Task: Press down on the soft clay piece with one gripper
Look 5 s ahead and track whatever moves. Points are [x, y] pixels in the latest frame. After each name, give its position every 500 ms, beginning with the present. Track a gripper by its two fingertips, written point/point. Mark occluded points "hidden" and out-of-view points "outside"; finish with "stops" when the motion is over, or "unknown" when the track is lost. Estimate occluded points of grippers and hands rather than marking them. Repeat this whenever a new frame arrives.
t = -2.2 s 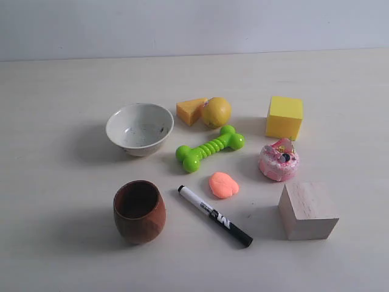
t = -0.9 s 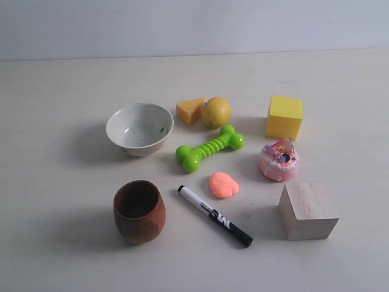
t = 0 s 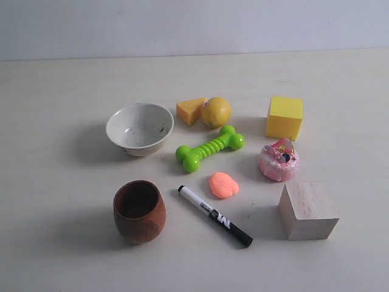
robot's right gripper: outside outside outside [260, 79]/[260, 79] [254, 70]/[254, 70] [240, 61]/[240, 61] [216, 120]/[216, 120] [225, 155]/[226, 155] [223, 161]/[223, 161] [222, 174]/[222, 174] [221, 178]/[222, 177]

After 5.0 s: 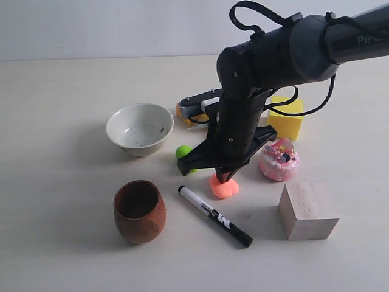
robot's right gripper: [221, 178]/[222, 177] [222, 181]/[222, 181] [222, 184]/[222, 184] [221, 185]/[221, 184] [220, 184]/[221, 184] [221, 185]/[221, 185] [221, 187]/[221, 187] [218, 188]/[224, 186] [217, 189]/[224, 187] [211, 191]/[226, 186] [210, 192]/[227, 186]

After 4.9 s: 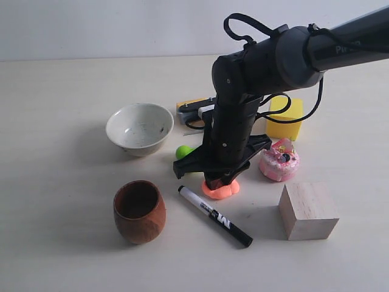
robot's right gripper: [210, 192]/[227, 186] [211, 191]/[225, 187] [213, 191]/[225, 187] [214, 188]/[224, 185] [216, 185]/[227, 181] [218, 178]/[221, 177] [219, 185]/[226, 182] [218, 177]/[222, 176] [221, 174]/[221, 173] [227, 129]/[227, 129] [255, 92]/[256, 92]

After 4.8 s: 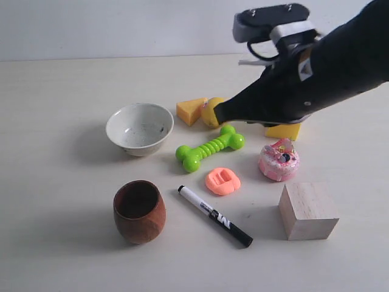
robot's right gripper: [248, 117]/[248, 116] [272, 52]/[272, 52] outside outside outside outside outside outside outside outside outside

